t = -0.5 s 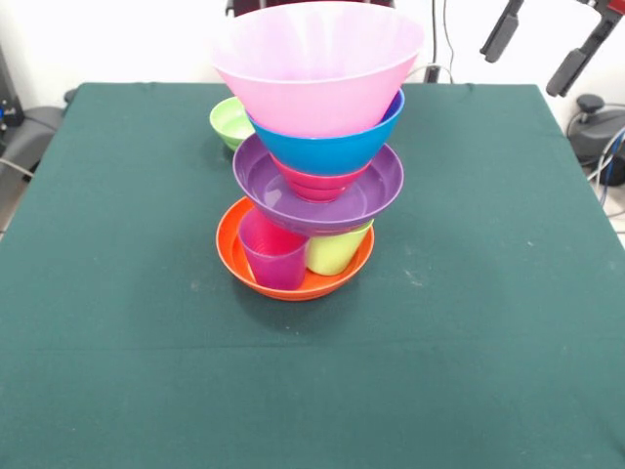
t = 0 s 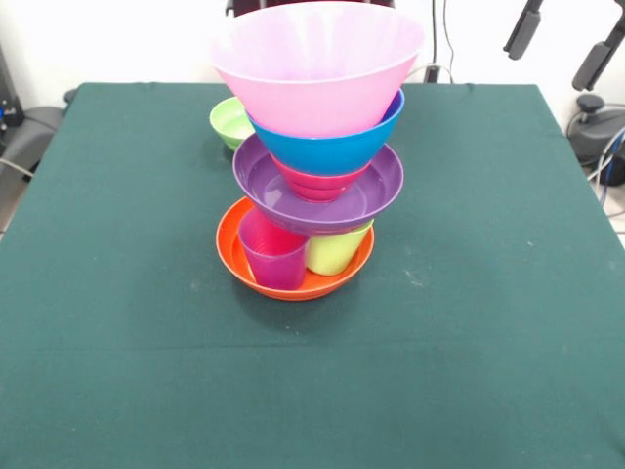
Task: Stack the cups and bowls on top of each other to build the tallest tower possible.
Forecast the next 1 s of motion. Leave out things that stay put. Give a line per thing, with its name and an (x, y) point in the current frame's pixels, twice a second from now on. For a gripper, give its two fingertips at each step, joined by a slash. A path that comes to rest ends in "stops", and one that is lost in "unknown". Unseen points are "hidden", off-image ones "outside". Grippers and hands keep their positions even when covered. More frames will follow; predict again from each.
gripper: (577, 83)/(526, 59) (566, 93)/(520, 70) (541, 109)/(499, 88)

